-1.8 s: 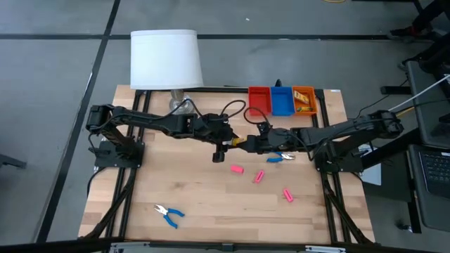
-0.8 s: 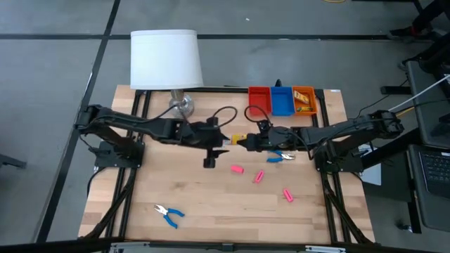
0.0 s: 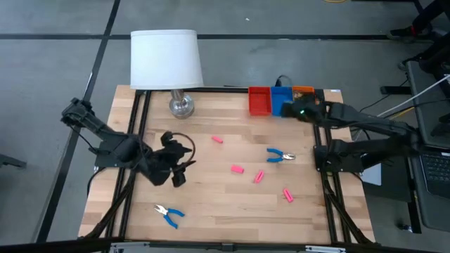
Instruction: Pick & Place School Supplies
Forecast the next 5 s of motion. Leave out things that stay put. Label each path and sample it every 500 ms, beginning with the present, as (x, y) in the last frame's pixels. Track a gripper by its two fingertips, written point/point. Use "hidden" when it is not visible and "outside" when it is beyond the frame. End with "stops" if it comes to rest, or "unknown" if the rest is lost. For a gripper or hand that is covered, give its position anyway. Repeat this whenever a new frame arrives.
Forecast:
pink eraser: (217, 139) (217, 139) (217, 139) (217, 139) (217, 139) hidden hidden hidden hidden (220, 142) (252, 148)
robot's left gripper: (192, 150)/(196, 160) (192, 150)/(196, 159) (193, 149)/(197, 158) (194, 148)/(199, 157) (191, 146)/(195, 155) (214, 143)/(210, 152) (220, 138)/(216, 145) (221, 137)/(217, 143) (219, 138)/(216, 144) (221, 144)/(221, 145) (254, 149)/(253, 151)
robot's right gripper: (290, 108)/(291, 109) (313, 104)/(314, 104) (310, 104)/(311, 104) (304, 101)/(311, 102) (273, 132)/(278, 130) (274, 149)/(279, 146) (271, 148)/(275, 146) (271, 151)/(275, 149) (271, 151)/(276, 150) (268, 153)/(272, 151) (263, 155)/(265, 151)

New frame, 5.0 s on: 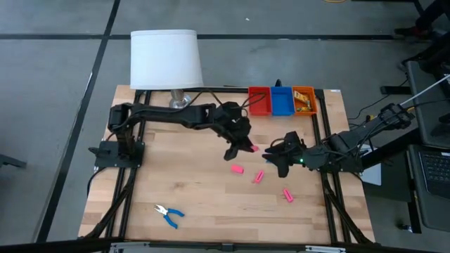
pink eraser: (252, 148) (255, 149) (257, 150) (256, 150) (251, 148) (259, 124) hidden hidden hidden hidden hidden
robot's left gripper: (254, 149)/(253, 151) (256, 151)/(256, 153) (257, 151)/(257, 152) (256, 153)/(255, 154) (246, 137)/(245, 147) (217, 147)/(217, 159) (192, 151)/(199, 159) (183, 156)/(190, 161) (183, 156)/(189, 161) (183, 152)/(190, 159) (217, 142)/(219, 152)
robot's right gripper: (263, 155)/(265, 151) (261, 154)/(263, 149) (255, 153)/(258, 149) (255, 152)/(256, 152) (255, 150)/(255, 150) (261, 125)/(261, 125) (264, 107)/(264, 107) (265, 99)/(265, 99) (267, 99)/(267, 99) (265, 98)/(272, 95) (263, 108)/(268, 105)

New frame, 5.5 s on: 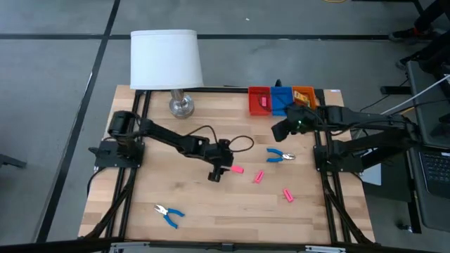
pink eraser: (237, 169) (239, 170) (240, 171) (242, 167) (244, 161) (245, 161) (247, 160) (251, 137) hidden hidden hidden
robot's left gripper: (232, 161)/(230, 170) (237, 164)/(234, 173) (237, 168)/(236, 173) (245, 167)/(244, 169) (241, 161)/(241, 162) (243, 160)/(242, 162) (243, 159)/(243, 160) (215, 175)/(214, 181) (197, 160)/(200, 165) (197, 153)/(201, 158) (199, 151)/(203, 158)
robot's right gripper: (272, 129)/(277, 126) (271, 134)/(276, 131) (268, 139)/(273, 136) (262, 159)/(263, 153) (255, 168)/(255, 159) (249, 168)/(249, 159) (245, 161)/(245, 160) (250, 150)/(250, 149) (262, 103)/(263, 103) (261, 104)/(261, 104) (257, 97)/(265, 94)

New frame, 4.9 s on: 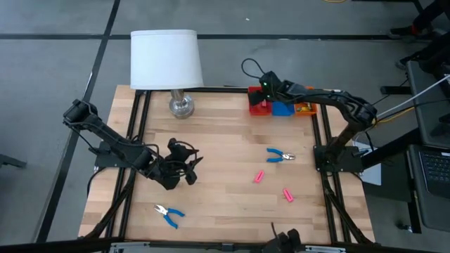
pink eraser: (259, 176) (259, 176) (259, 176) (259, 176) hidden hidden hidden hidden hidden (254, 105) (254, 105)
robot's right gripper: (257, 94)/(263, 92) (256, 128)/(262, 123) (271, 170)/(268, 165) (264, 177)/(260, 173) (262, 180)/(258, 176) (257, 175)/(256, 173) (249, 104)/(251, 102) (257, 98)/(259, 97) (257, 100)/(259, 99) (255, 101)/(262, 99) (259, 166)/(260, 161)

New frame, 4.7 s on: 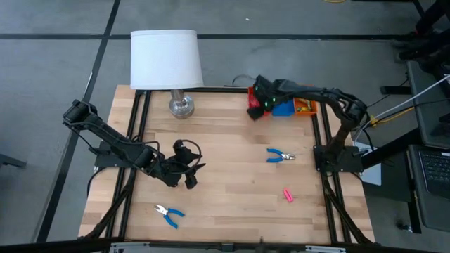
robot's right gripper: (255, 115)/(260, 111) (277, 191)/(274, 184) (297, 197)/(292, 193) (278, 208)/(278, 201) (285, 201)/(291, 200) (288, 197)/(293, 193) (285, 198)/(292, 193) (284, 198)/(289, 195) (268, 189)/(271, 187) (253, 124)/(256, 123) (258, 91)/(261, 91)

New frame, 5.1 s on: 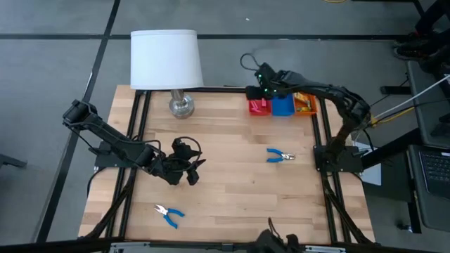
blue-handled pliers: (280, 155) (280, 155) (280, 155) (280, 155) (280, 155) (280, 155) (280, 155) (280, 145) (281, 119) (283, 98) (283, 99)
robot's left gripper: (202, 154)/(206, 160) (202, 155)/(206, 161) (202, 155)/(206, 161) (202, 155)/(206, 161) (202, 158)/(205, 165) (203, 162)/(206, 168) (204, 163)/(207, 169) (204, 163)/(207, 169) (206, 159)/(209, 165) stops
robot's right gripper: (257, 96)/(260, 96) (258, 99)/(261, 99) (258, 99)/(263, 99) (254, 118)/(260, 115) (277, 156)/(280, 150) (275, 154)/(278, 148) (280, 156)/(283, 151) (273, 150)/(274, 149) (276, 94)/(277, 94) (285, 94)/(286, 94) (286, 95)/(287, 95)

